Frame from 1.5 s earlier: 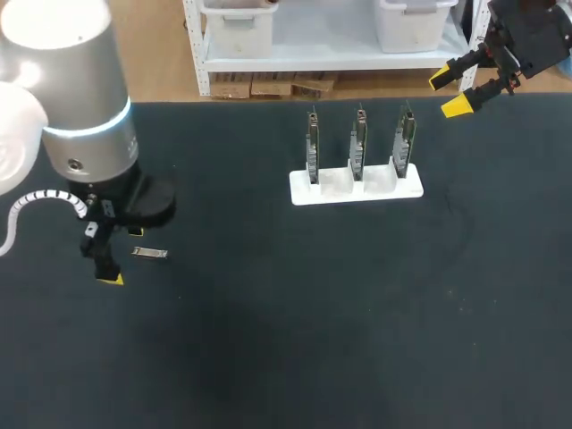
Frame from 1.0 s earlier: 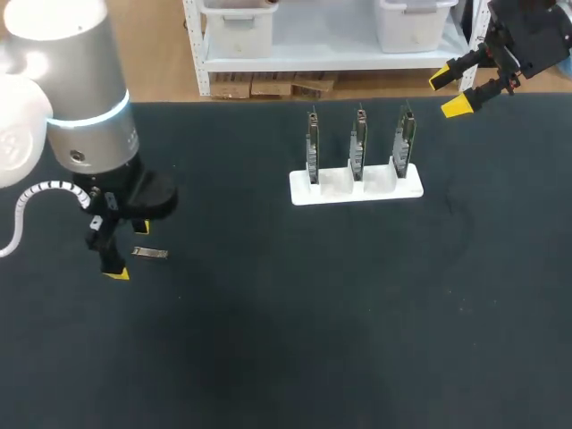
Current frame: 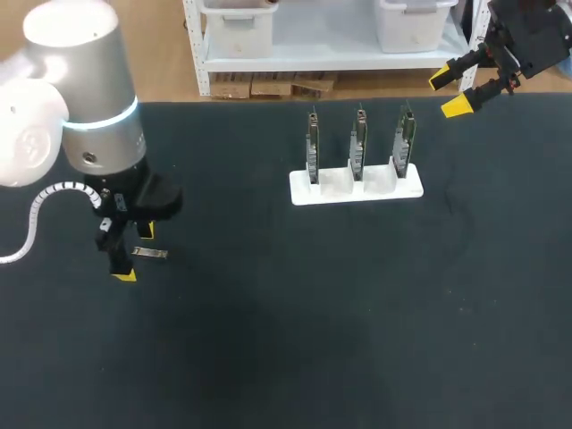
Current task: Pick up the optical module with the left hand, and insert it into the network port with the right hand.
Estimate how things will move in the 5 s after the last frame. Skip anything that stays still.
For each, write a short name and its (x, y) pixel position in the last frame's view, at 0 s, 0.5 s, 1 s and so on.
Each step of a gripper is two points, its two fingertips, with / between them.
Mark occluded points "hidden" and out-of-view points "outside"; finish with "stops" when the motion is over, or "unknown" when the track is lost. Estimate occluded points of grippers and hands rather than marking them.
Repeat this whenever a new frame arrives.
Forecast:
small metallic optical module: (150, 253) (150, 253) (150, 253) (150, 253) (150, 253) (150, 253) (151, 254) (152, 250) (148, 232) (133, 203) (154, 167)
robot's left gripper: (147, 238)/(131, 277) (145, 234)/(129, 273) (148, 236)/(132, 274) (148, 237)/(132, 275) (149, 237)/(133, 276) (150, 238)/(134, 277) (148, 245)/(137, 271) (143, 256)/(141, 261) (139, 221)/(135, 227) (125, 199)/(121, 205) (140, 181)/(135, 187)

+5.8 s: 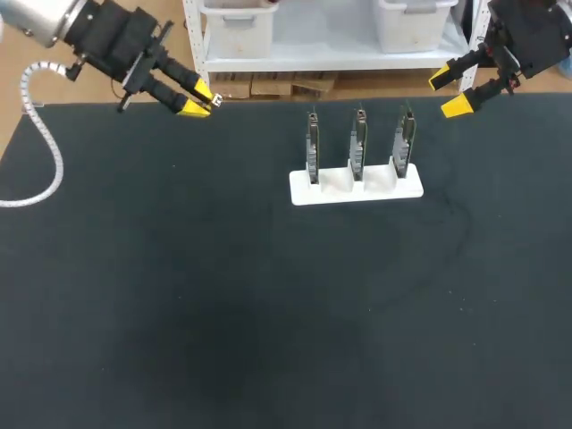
small metallic optical module: (214, 103) (221, 97) (245, 75) (270, 53) (285, 48) (285, 46) (291, 33) (308, 30) (326, 33) (348, 35) (365, 33)
robot's left gripper: (211, 104)/(208, 112) (220, 98)/(216, 104) (248, 55)/(245, 63) (274, 55)/(271, 63) (290, 48)/(287, 56) (290, 47)/(287, 55) (290, 33)/(288, 40) (326, 30)/(325, 38) (325, 39)/(325, 46) (355, 44)/(354, 51) (370, 54)/(369, 59)

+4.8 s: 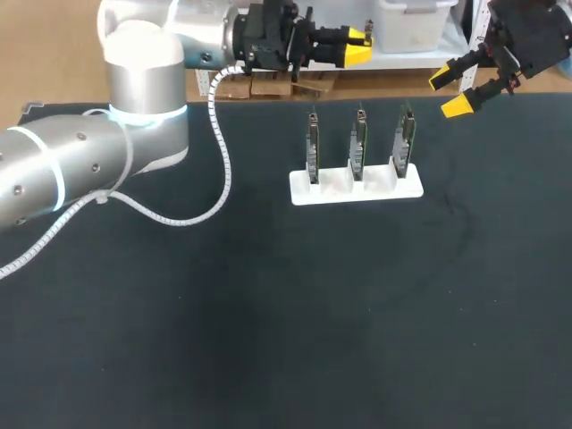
small metallic optical module: (368, 34) (361, 31) (362, 31) (369, 28) (385, 33) (400, 48) (410, 55) (413, 53) (418, 59) stops
robot's left gripper: (371, 45)/(371, 51) (363, 43)/(362, 49) (363, 43)/(362, 49) (369, 34)/(368, 39) (389, 50)/(389, 55) (402, 68)/(403, 73) (411, 67)/(412, 72) (411, 60)/(413, 66) (419, 69)/(420, 75) stops

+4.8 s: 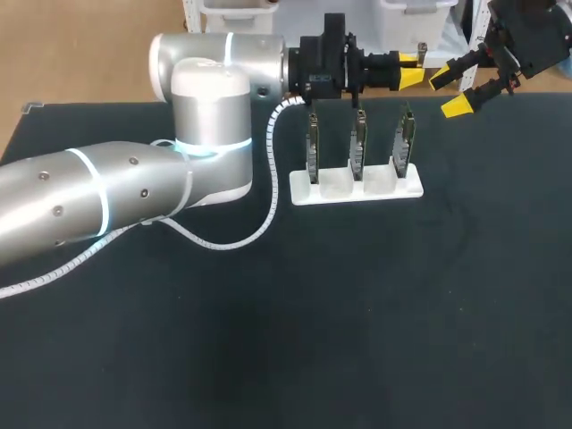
small metallic optical module: (421, 57) (417, 56) (419, 63) (421, 70) stops
robot's left gripper: (420, 67)/(421, 73) (417, 68)/(418, 73) (418, 75)/(419, 79) (419, 82)/(420, 87) stops
robot's right gripper: (443, 111)/(432, 86) (443, 111)/(432, 86) (443, 111)/(432, 86) (443, 111)/(432, 86) (443, 111)/(432, 86) (443, 111)/(432, 86) (440, 105)/(429, 78) (428, 91)/(418, 62) (423, 86)/(413, 55) (421, 82)/(411, 50) (419, 83)/(409, 51)

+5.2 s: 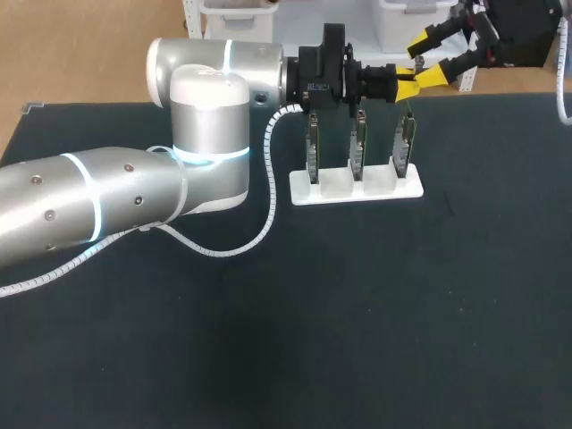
robot's left gripper: (417, 81)/(418, 86) (417, 82)/(418, 87) (415, 72)/(419, 95) (411, 59)/(417, 96) (398, 62)/(405, 98) (390, 66)/(397, 102) (383, 73)/(390, 106) (388, 78)/(396, 109) (388, 83)/(395, 112) (390, 90)/(399, 118) (391, 89)/(399, 118)
robot's right gripper: (417, 80)/(409, 55) (413, 70)/(411, 65) (411, 69)/(409, 64) (412, 68)/(411, 63) (413, 68)/(412, 63) (412, 68)/(411, 63) (410, 69)/(408, 64) (412, 67)/(411, 63) stops

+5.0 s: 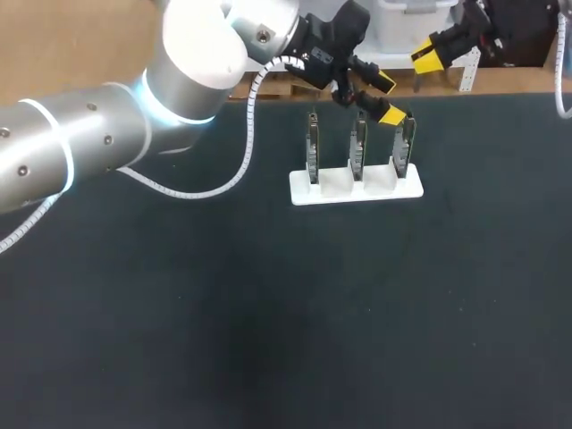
small metallic optical module: (418, 75) (417, 80) (416, 85) (415, 89) (414, 93) (413, 97) (412, 99) (411, 101) stops
robot's right gripper: (415, 67)/(413, 62) (414, 72)/(412, 67) (411, 74)/(409, 69) (411, 78)/(409, 73) (412, 84)/(409, 79) (409, 88)/(407, 84) (409, 93)/(407, 89) (407, 92)/(405, 88) (408, 94)/(406, 90) (410, 97)/(407, 92) (410, 99)/(405, 90)

